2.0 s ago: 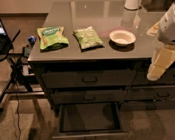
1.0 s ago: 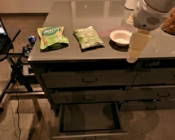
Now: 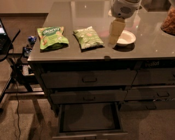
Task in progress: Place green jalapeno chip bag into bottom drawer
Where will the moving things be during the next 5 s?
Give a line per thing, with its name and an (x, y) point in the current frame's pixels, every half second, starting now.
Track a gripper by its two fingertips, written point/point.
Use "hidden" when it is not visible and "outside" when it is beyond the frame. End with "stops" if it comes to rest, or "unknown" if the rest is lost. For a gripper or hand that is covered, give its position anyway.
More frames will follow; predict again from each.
robot gripper: (111, 46)/(110, 14) (102, 44)/(101, 14) (95, 42)/(94, 14) (90, 39)/(89, 13) (90, 39)/(89, 14) (91, 40)/(90, 15) (92, 42)/(91, 18) (93, 44)/(91, 21) (92, 46)/(90, 24) (91, 48)/(89, 27) (91, 49)/(89, 29)

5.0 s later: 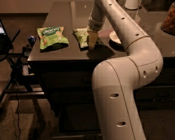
green jalapeno chip bag: (87, 37) (88, 38) (88, 39) (88, 39) (89, 38) (90, 37) (90, 39) (90, 43) (95, 50) (102, 59) (110, 68)
robot gripper: (91, 49)/(89, 29) (90, 48)/(89, 36) (90, 47)/(89, 39) (90, 47)/(90, 40) (91, 45)/(90, 38) (91, 45)/(91, 38) (92, 47)/(91, 40) (91, 51)/(91, 43) (96, 58)/(95, 50) (104, 68)/(103, 59) (112, 77)/(110, 68)

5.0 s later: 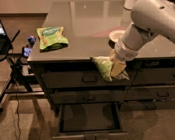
green jalapeno chip bag: (110, 68) (107, 67) (98, 75) (93, 83) (91, 87) (96, 100) (100, 113) (99, 115) (97, 121) (96, 123) (96, 124)
robot gripper: (112, 77)/(110, 68) (108, 77)/(107, 68) (99, 83)/(98, 75) (92, 90)/(91, 83) (90, 94)/(89, 86) (94, 107)/(94, 100) (98, 119)/(98, 112) (98, 121)/(97, 114) (96, 126)/(95, 120) (94, 128)/(94, 122) (94, 129)/(93, 123)

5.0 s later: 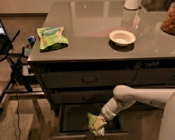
green jalapeno chip bag: (96, 124) (96, 125) (95, 124) (91, 124) (89, 124) (88, 124) (88, 123) (87, 123) stops
robot gripper: (94, 129)/(93, 123) (93, 129)/(92, 123) (92, 127)/(91, 122) (87, 127)/(87, 121) (86, 126)/(85, 121) (84, 126)/(84, 121) (84, 125)/(83, 120) (83, 124)/(83, 119) (83, 124)/(82, 119) stops

